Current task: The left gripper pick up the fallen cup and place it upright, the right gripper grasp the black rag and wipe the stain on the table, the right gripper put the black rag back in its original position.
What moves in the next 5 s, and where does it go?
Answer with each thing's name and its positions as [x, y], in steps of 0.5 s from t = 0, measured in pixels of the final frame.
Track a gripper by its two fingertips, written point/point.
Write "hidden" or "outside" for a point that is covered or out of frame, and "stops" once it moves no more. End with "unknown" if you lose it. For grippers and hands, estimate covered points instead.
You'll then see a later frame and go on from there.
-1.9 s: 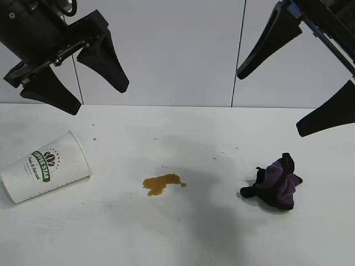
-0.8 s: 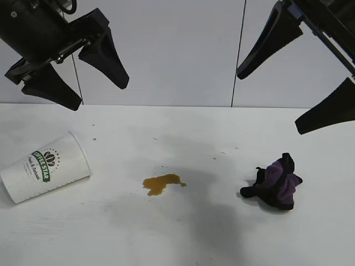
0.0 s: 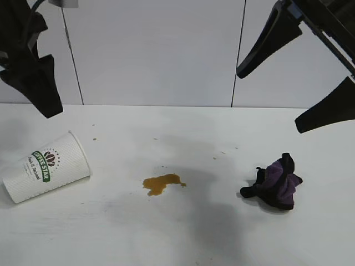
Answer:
white paper coffee cup: [47, 168] [47, 168] [47, 168] [47, 168] [55, 145] [67, 108] [88, 68] [85, 93] [81, 118] [106, 125] [108, 147]
robot's left gripper: [45, 96]/[50, 112] [53, 125]/[57, 148] [64, 137]/[72, 159] [70, 154]/[77, 176] [70, 158]/[76, 178] [73, 123]/[81, 140] [93, 52]/[111, 61] [69, 100]/[92, 106] [76, 100]/[101, 102] [100, 107]/[122, 108] [108, 129]/[128, 138]

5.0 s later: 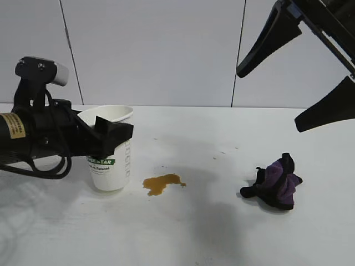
white paper coffee cup: [108, 147] [108, 150] [107, 153] [105, 156] stops
robot's left gripper: [108, 129]/[128, 138] [110, 131]/[129, 142] [108, 134]/[128, 146] [105, 136]/[130, 152] [94, 159]/[118, 177] [50, 163]/[75, 182] outside outside stops

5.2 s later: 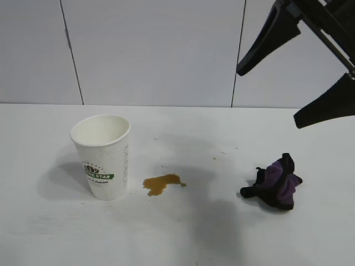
black and purple rag: [275, 184] [275, 184] [275, 184] [275, 184] [275, 184] [275, 184] [276, 180] [262, 162] [204, 166] [179, 155] [157, 166]
robot's right gripper: [252, 85]/[287, 117] [252, 85]/[287, 116] [252, 85]/[287, 116] [258, 92]/[293, 118] [278, 164]/[308, 174] [278, 176]/[306, 183] [277, 182]/[291, 186] [270, 158]/[274, 159] [206, 161]/[210, 162] [184, 146]/[187, 148] [161, 159]/[164, 160]

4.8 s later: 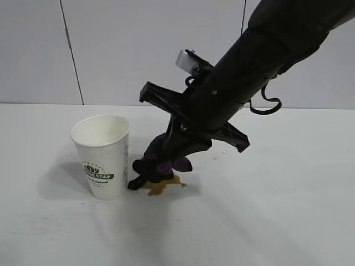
white paper coffee cup: [103, 156] [103, 156] [103, 156] [103, 156] [103, 156] [103, 156] [103, 156] [103, 156] [97, 154] [94, 154] [94, 154]
black and purple rag: [160, 161] [151, 175] [153, 177] [153, 177] [156, 178] [186, 177] [159, 193] [138, 203] [131, 196] [138, 189] [177, 172]
robot's right gripper: [164, 156]/[167, 157] [153, 167]/[156, 168] [155, 175]/[158, 175] [158, 181]/[161, 181] [164, 179]/[167, 179] [198, 184]/[201, 184] [173, 195]/[175, 195] [144, 206]/[147, 206] [140, 201]/[142, 201] [142, 193]/[144, 193] [188, 178]/[191, 179]

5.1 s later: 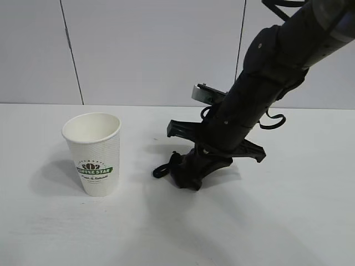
black and purple rag: [184, 169] [204, 168] [205, 172] [165, 192] [161, 177] [225, 163] [247, 183] [192, 168] [235, 150] [264, 172] [255, 174]
robot's right gripper: [195, 176]/[198, 177] [239, 172]/[241, 173] [224, 177]/[227, 178] [173, 198]/[175, 198] [166, 180]/[169, 180] [238, 171]/[240, 171] [273, 195]/[275, 195] [188, 169]/[191, 170] [244, 155]/[246, 155] [278, 180]/[280, 180] [256, 170]/[267, 170]

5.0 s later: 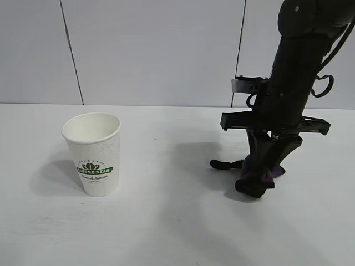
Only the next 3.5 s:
robot's right gripper: [259, 171]/[266, 171] [244, 162]/[270, 163] [300, 54]/[326, 52] outside stops

